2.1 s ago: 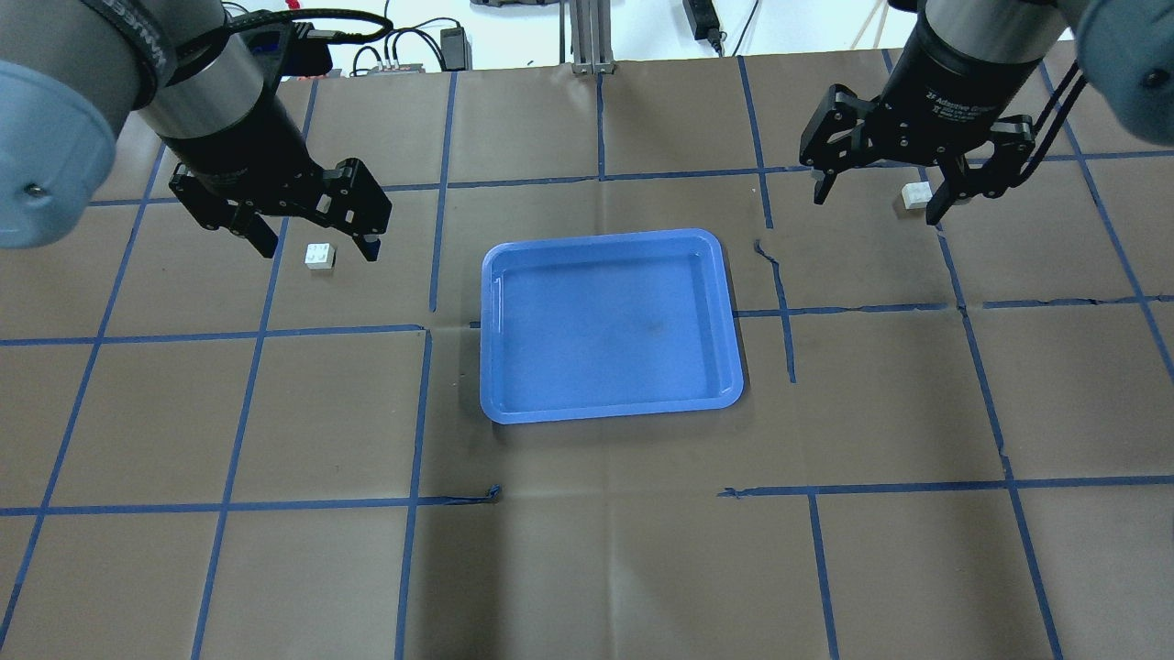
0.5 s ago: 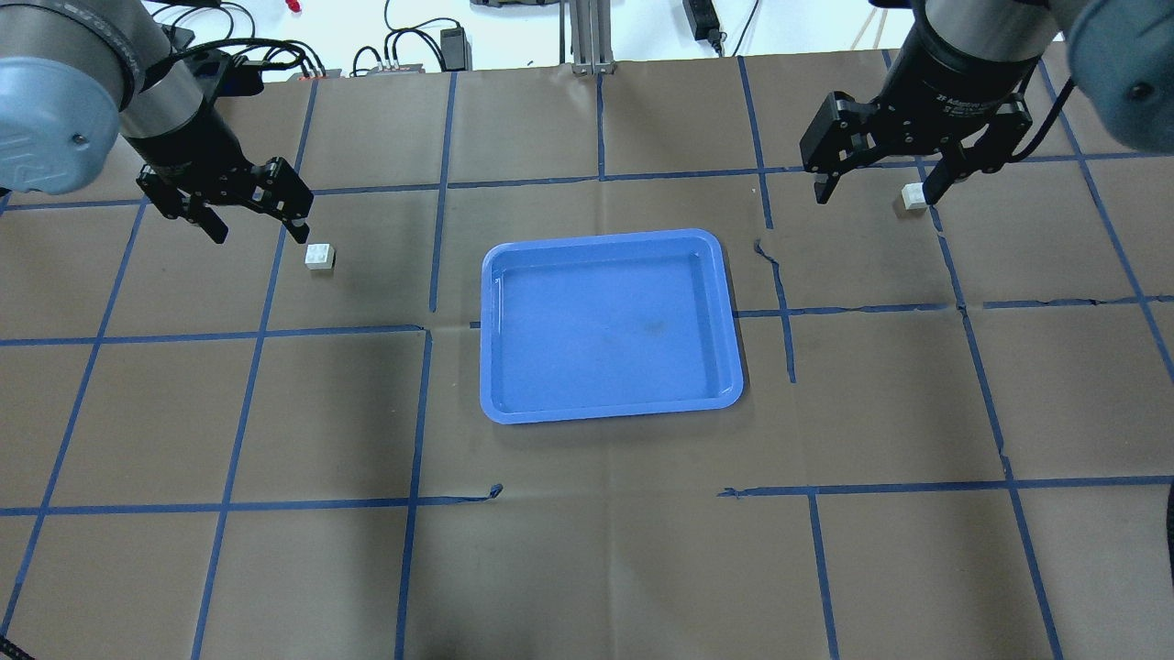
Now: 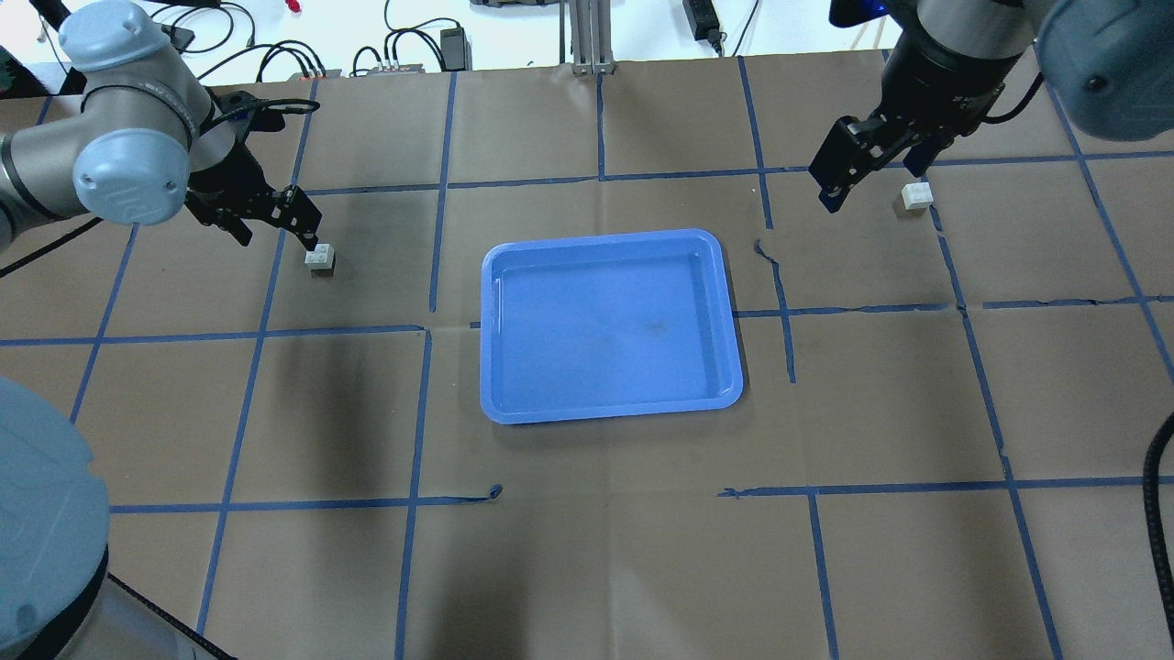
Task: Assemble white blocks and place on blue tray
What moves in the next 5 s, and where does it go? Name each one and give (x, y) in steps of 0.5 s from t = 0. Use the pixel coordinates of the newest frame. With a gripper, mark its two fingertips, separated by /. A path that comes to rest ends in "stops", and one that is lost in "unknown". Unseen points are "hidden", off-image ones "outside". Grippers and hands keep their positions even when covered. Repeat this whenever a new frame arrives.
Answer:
white block: (319, 257) (319, 257) (319, 257) (316, 253) (355, 242) (472, 264) (549, 297) (576, 317) (593, 332) hidden (594, 332)
robot's left gripper: (250, 239)/(310, 243) (277, 245)/(331, 250) (289, 253)/(336, 256) (306, 256)/(327, 257) (346, 242)/(366, 248) (461, 260)/(478, 273) (540, 290)/(549, 310) (584, 309)/(587, 330) (588, 322)/(591, 345) (586, 305)/(592, 357) (577, 273)/(587, 333)
robot's right gripper: (831, 204)/(908, 173) (902, 210)/(939, 155) (985, 161)/(976, 98) (1009, 115)/(984, 58) (966, 161)/(948, 110) (932, 208)/(918, 159) (923, 222)/(907, 174) (920, 216)/(906, 177) (919, 210)/(908, 177) (915, 201)/(909, 182) (924, 186)/(918, 166)

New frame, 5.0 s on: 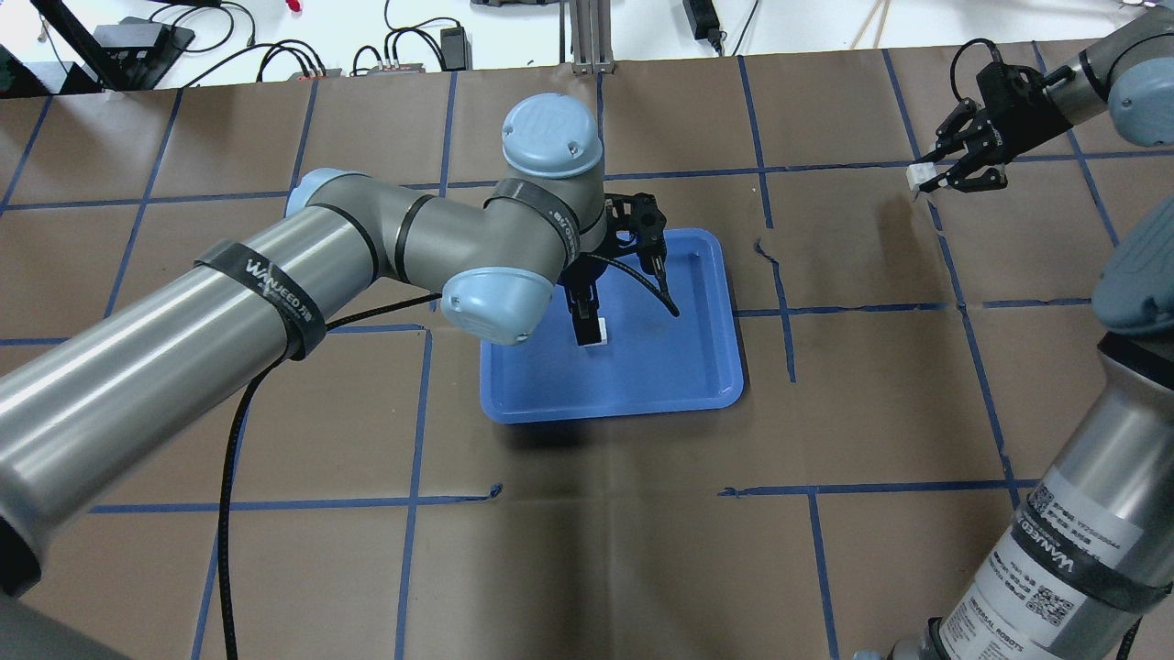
white block: (921, 178) (923, 162) (855, 198) (747, 257) (662, 292) (647, 301) (640, 307) (638, 309) stops
robot's left gripper: (578, 275)/(588, 334) (536, 244)/(552, 311) (441, 243)/(471, 316) (341, 223)/(407, 275) (294, 194)/(392, 201) (258, 211)/(362, 205) (232, 221)/(338, 213) (230, 226)/(335, 220) stops
robot's right gripper: (923, 187)/(917, 168) (923, 175)/(917, 155) (853, 214)/(847, 193) (744, 273)/(740, 250) (658, 308)/(658, 285) (637, 319)/(637, 296) (636, 322)/(636, 299) stops

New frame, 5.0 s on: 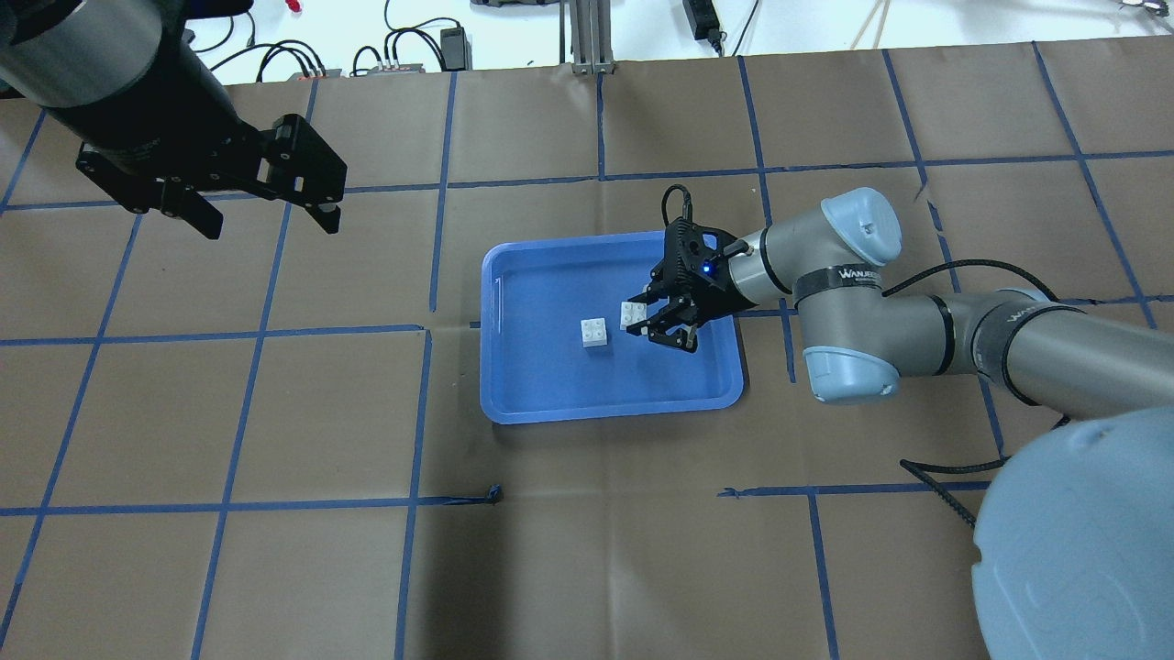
white block: (635, 315) (631, 321) (629, 323) (626, 326) (617, 336) (614, 334) (618, 321) (624, 319) (629, 318) (625, 325) (622, 328)
robot's right gripper: (631, 329)/(633, 306) (629, 333)/(631, 310) (628, 335)/(630, 312) (627, 336)/(628, 313) (614, 352)/(615, 328) (612, 351)/(614, 327) (612, 333)/(614, 310) (623, 331)/(624, 308) (627, 331)/(628, 308) (622, 339)/(623, 316) (619, 343)/(620, 320)

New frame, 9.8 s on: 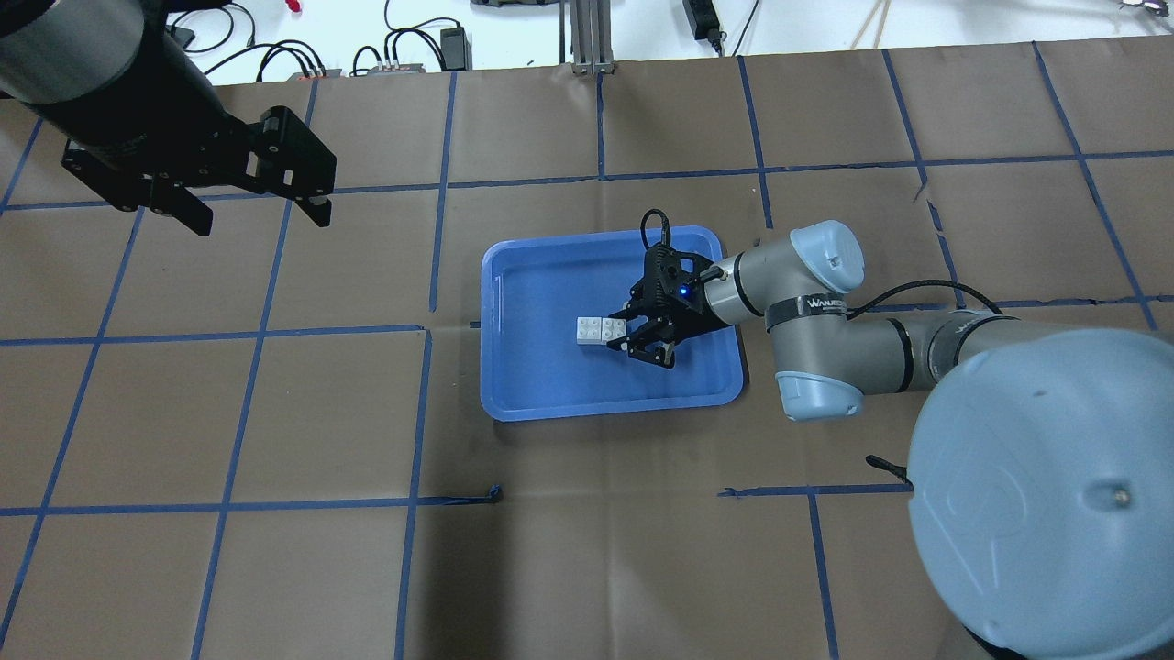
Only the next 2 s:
robot's right gripper: (611, 344)/(613, 322) (615, 357)/(618, 306) (617, 356)/(621, 299) (623, 336)/(633, 280) (630, 312)/(644, 259)

